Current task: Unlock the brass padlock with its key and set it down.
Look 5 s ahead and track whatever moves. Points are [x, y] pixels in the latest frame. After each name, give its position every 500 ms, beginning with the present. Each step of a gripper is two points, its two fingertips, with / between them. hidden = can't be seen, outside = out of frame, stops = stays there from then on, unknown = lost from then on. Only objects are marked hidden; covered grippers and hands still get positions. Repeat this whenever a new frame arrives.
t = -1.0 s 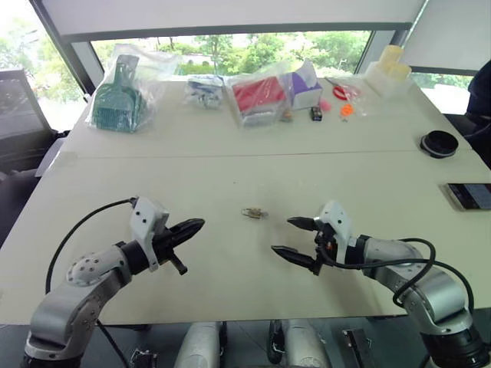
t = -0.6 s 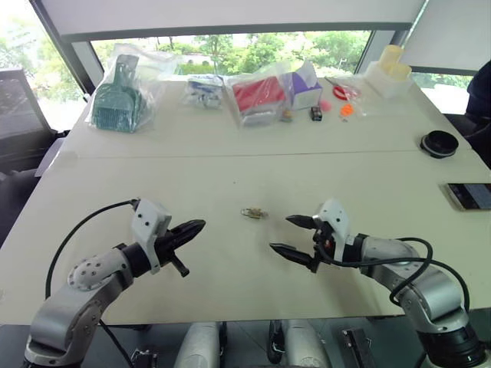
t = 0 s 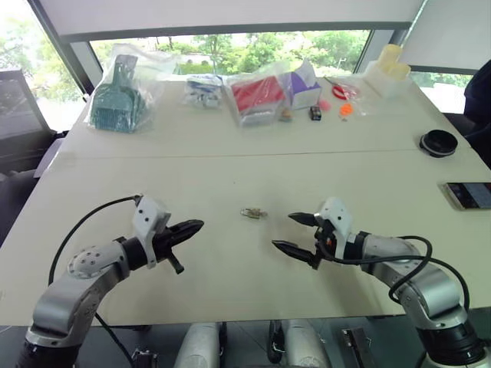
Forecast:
brass padlock: [252, 213] [252, 213] [255, 213] [255, 213] [253, 209] [244, 192] [242, 191] [239, 199] [241, 195] stops
small silver key: [264, 214] [265, 215] [268, 214] [267, 214] [265, 209] [257, 191] [254, 191] [251, 198] [253, 195] stops
left gripper: [203, 222]/[204, 223] [214, 192]/[222, 222] [255, 197]/[254, 228] [260, 205]/[260, 228] [257, 205]/[259, 215] [248, 187]/[251, 198] [247, 186]/[249, 197] [243, 193]/[245, 205] [245, 190]/[247, 201] [245, 188]/[247, 200] [247, 183]/[251, 203]
right gripper: [288, 215]/[272, 241] [292, 212]/[275, 239] [298, 215]/[279, 241] [300, 214]/[280, 241] [292, 197]/[274, 228] [265, 174]/[257, 202] [252, 189]/[252, 192] [247, 196]/[248, 200] [249, 184]/[250, 198] [245, 187]/[247, 198] [243, 189]/[244, 198]

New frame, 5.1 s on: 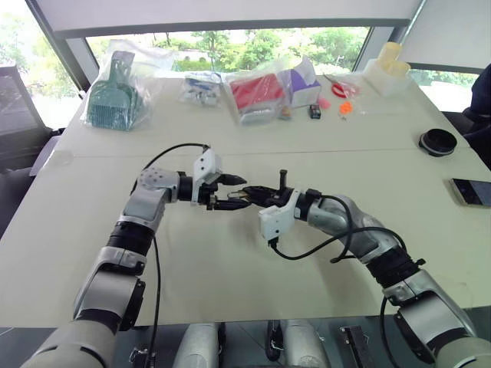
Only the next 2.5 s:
left gripper: [247, 182]/[252, 203] [232, 177]/[236, 189] [237, 194]/[238, 195] [234, 195]/[235, 197] [216, 199]/[217, 201] [204, 208]/[205, 209]
right gripper: [242, 189]/[244, 198] [242, 189]/[245, 198] [242, 188]/[244, 197] [241, 187]/[243, 196] [244, 191]/[246, 199] [250, 180]/[253, 212]

